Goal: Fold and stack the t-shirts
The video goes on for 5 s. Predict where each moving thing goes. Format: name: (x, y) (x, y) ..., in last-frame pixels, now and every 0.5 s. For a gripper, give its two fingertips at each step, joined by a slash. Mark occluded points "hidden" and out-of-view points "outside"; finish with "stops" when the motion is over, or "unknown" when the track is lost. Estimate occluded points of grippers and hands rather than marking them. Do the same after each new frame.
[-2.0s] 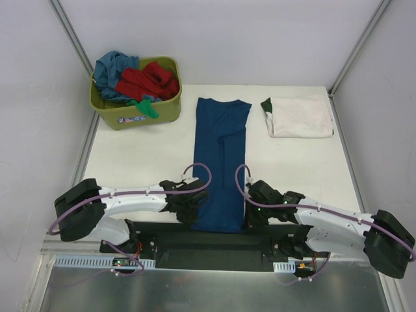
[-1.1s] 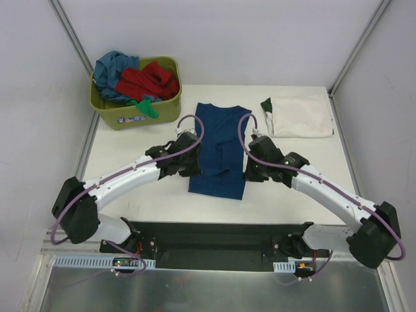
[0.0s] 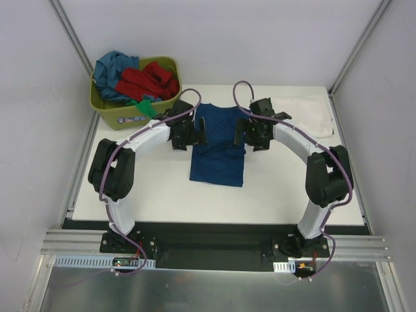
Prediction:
blue t-shirt with cartoon print: (220, 144) (220, 144) (220, 144) (220, 142) (220, 140) (220, 140) (220, 140) (222, 144) (226, 170) stops
robot's left gripper: (188, 149)/(208, 145) (174, 178)/(194, 172) (191, 173)/(199, 169) (194, 175)/(196, 173) (196, 176)/(198, 175) (194, 178)/(198, 176) (197, 178)/(202, 176) (201, 179)/(201, 179) (199, 196)/(199, 196) (196, 177)/(196, 177) (198, 152)/(198, 152)
robot's right gripper: (234, 146)/(254, 149) (212, 161)/(230, 162) (208, 152)/(226, 153) (213, 126)/(230, 129) (227, 159)/(245, 162) (238, 170)/(256, 175) (238, 170)/(253, 175) (241, 177)/(241, 177) (249, 204)/(249, 204) (251, 195)/(251, 195) (252, 169)/(253, 169)

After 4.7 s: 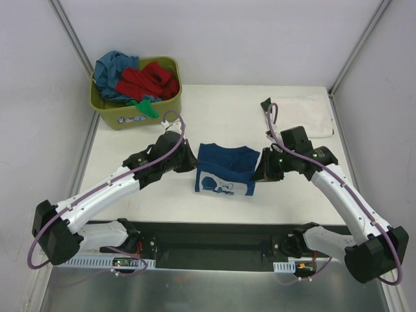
blue t-shirt with cartoon print: (227, 170) (227, 169) (228, 167) (228, 167) (228, 167) (225, 166) (220, 163) (236, 149) (257, 128) (276, 109) (282, 104)
robot's left gripper: (196, 161)/(197, 161) (200, 145)/(200, 145) (192, 144)/(210, 141) (179, 156)/(199, 151) (167, 179)/(187, 175) (166, 181)/(185, 176) (163, 181)/(183, 176) (160, 182)/(180, 176) (158, 183)/(179, 177) (157, 181)/(178, 174) (155, 181)/(176, 174)
robot's right gripper: (252, 180)/(253, 180) (252, 159)/(252, 159) (247, 152)/(264, 158) (262, 153)/(282, 156) (255, 173)/(274, 178) (245, 168)/(255, 171) (238, 158)/(240, 158) (250, 135)/(251, 134) (273, 104)/(274, 103) (283, 93)/(285, 92) (288, 86)/(290, 85)

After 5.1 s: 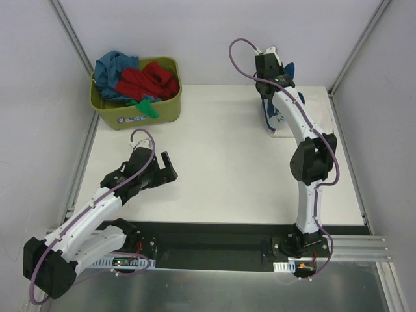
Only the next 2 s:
blue t-shirt with cartoon print: (283, 103) (290, 110) (296, 113) stops
robot's left gripper: (155, 180)/(176, 174) (155, 178)/(177, 171) (158, 169)/(181, 163) (155, 171)/(177, 166) (150, 182)/(172, 176)
robot's right gripper: (289, 85)/(291, 85) (300, 95)/(301, 94) (300, 106)/(319, 100) (290, 101)/(312, 102) (261, 151)/(283, 152)

